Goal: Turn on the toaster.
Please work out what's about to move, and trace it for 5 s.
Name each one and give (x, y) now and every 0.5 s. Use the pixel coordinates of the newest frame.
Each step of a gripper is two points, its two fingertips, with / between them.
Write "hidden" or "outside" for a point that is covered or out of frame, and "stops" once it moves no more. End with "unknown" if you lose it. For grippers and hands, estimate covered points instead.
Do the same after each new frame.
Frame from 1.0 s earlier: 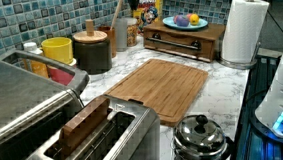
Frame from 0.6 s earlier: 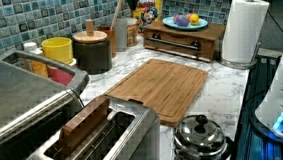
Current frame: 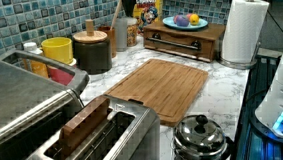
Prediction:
black robot gripper: (129, 15)/(128, 14) (128, 36)/(127, 34) (130, 53)/(129, 51) (137, 63)/(136, 61) (138, 71)/(137, 69) (137, 79)/(136, 77) (134, 90)/(135, 87) (132, 99)/(134, 96) (134, 105)/(136, 103) (134, 115)/(136, 113) (133, 128)/(136, 126)

